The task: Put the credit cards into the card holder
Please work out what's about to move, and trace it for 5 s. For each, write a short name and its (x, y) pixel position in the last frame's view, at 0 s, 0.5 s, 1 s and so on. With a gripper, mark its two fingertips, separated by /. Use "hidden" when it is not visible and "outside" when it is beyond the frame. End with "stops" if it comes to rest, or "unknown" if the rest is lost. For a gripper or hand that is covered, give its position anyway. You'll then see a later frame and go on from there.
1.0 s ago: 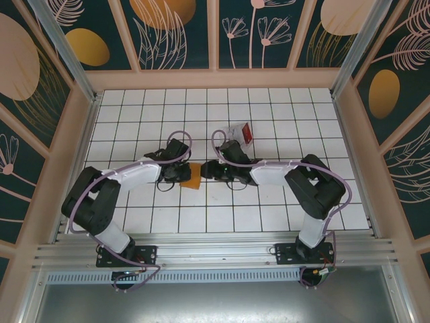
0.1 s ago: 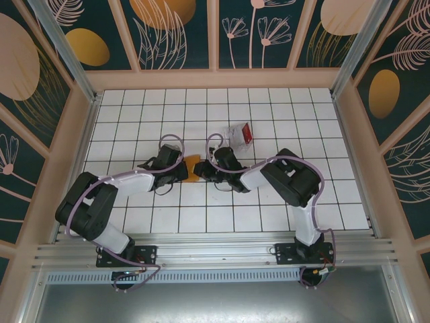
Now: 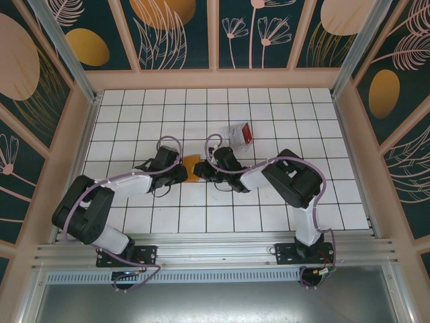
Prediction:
orange card holder: (191, 168) (232, 162) (228, 174) (226, 179) stops
robot's left gripper: (180, 175)/(184, 174) (167, 166)/(175, 164) (168, 166)/(176, 164) (169, 170)/(176, 168) (205, 166)/(210, 165) (210, 172)/(216, 172) stops
robot's right gripper: (194, 169)/(195, 170) (230, 160)/(233, 160) (239, 178)/(242, 177) (213, 179)/(225, 174) (232, 164)/(242, 164) (232, 170)/(238, 170) (233, 169)/(237, 168) (232, 168)/(236, 168) (232, 166)/(232, 166) (228, 172)/(229, 172) (226, 174)/(227, 174)

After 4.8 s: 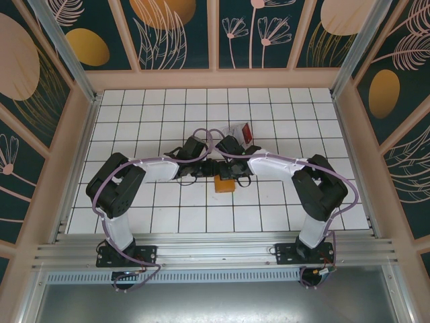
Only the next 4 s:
robot's left gripper: (213, 171)/(219, 170) (213, 171)/(219, 170) (213, 171)/(219, 170) (213, 172)/(218, 172) (210, 174)/(216, 173) (179, 149)/(191, 146) (112, 155)/(132, 141) (97, 170)/(119, 157) (108, 157)/(132, 150)
robot's right gripper: (227, 174)/(227, 174) (226, 174)/(226, 174) (225, 175)/(226, 175) (226, 177)/(227, 177) (224, 180)/(225, 180) (231, 162)/(243, 161) (298, 140)/(320, 150) (307, 140)/(328, 150) (298, 146)/(320, 153)

